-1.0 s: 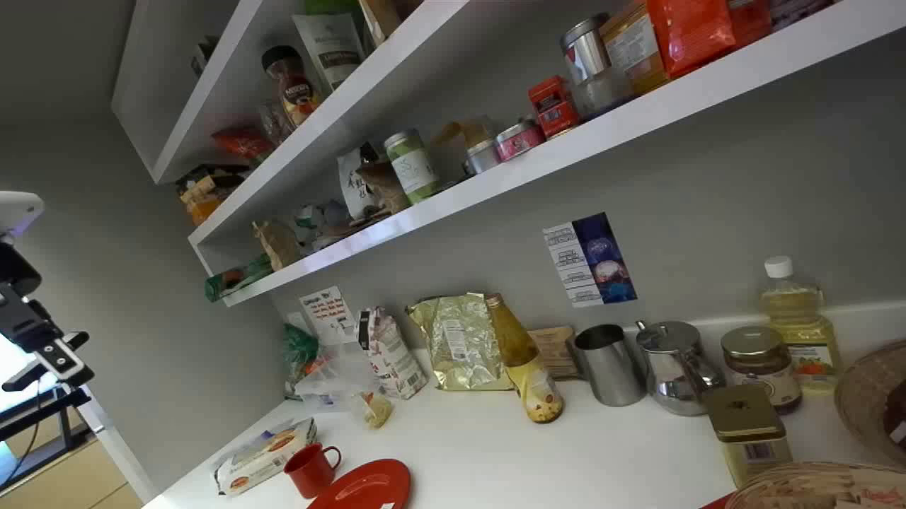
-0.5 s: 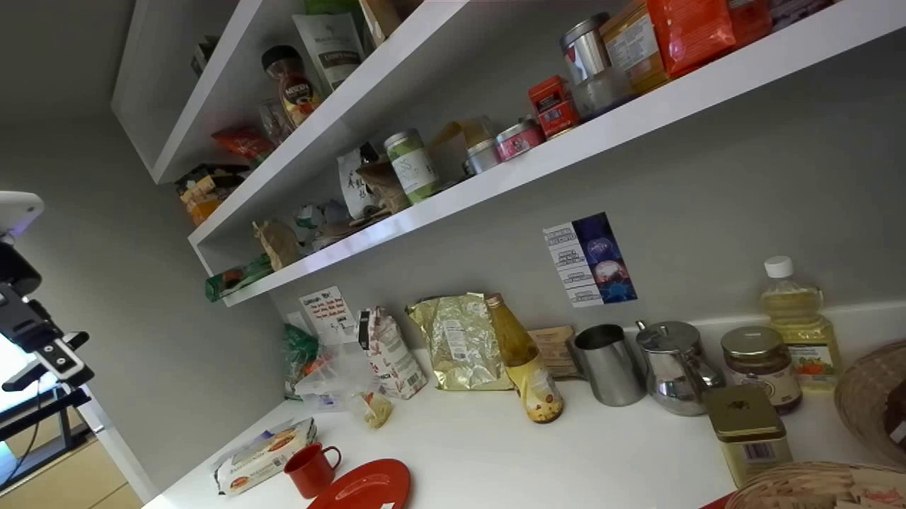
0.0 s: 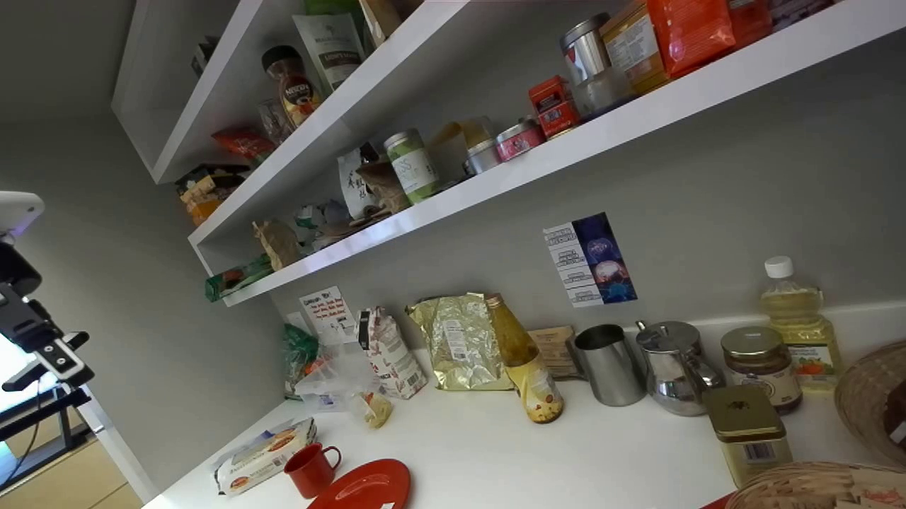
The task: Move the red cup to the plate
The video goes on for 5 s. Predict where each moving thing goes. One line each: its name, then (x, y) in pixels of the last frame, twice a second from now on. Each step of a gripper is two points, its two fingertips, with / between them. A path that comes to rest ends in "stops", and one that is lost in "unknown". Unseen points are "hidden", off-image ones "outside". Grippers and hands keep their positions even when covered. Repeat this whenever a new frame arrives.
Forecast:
gripper: (75, 372)/(88, 381) (98, 360)/(108, 371) (178, 360)/(174, 364) (226, 384)/(221, 377) (256, 398)/(256, 385) (274, 424)/(278, 411) (294, 426)/(297, 415) (298, 450)/(301, 441) (290, 470)/(292, 463) (295, 478)/(298, 471) (299, 483)/(300, 479)

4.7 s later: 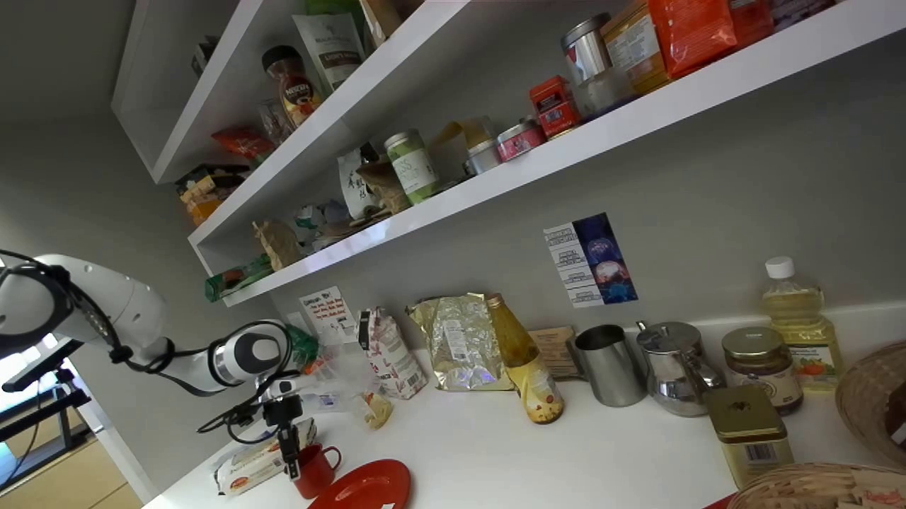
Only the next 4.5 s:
red cup: (311, 469) (306, 474) (305, 475) (313, 463) (323, 445) (332, 444) (340, 457) (341, 468) (339, 477) (337, 486)
gripper: (297, 480)/(299, 474) (300, 482)/(301, 480) (300, 472)/(300, 471) (305, 460)/(305, 459) (315, 434)/(315, 434) (322, 435)/(323, 434) (332, 448)/(333, 448) (331, 470)/(332, 469) (329, 475)/(330, 473) (327, 478)/(330, 473)

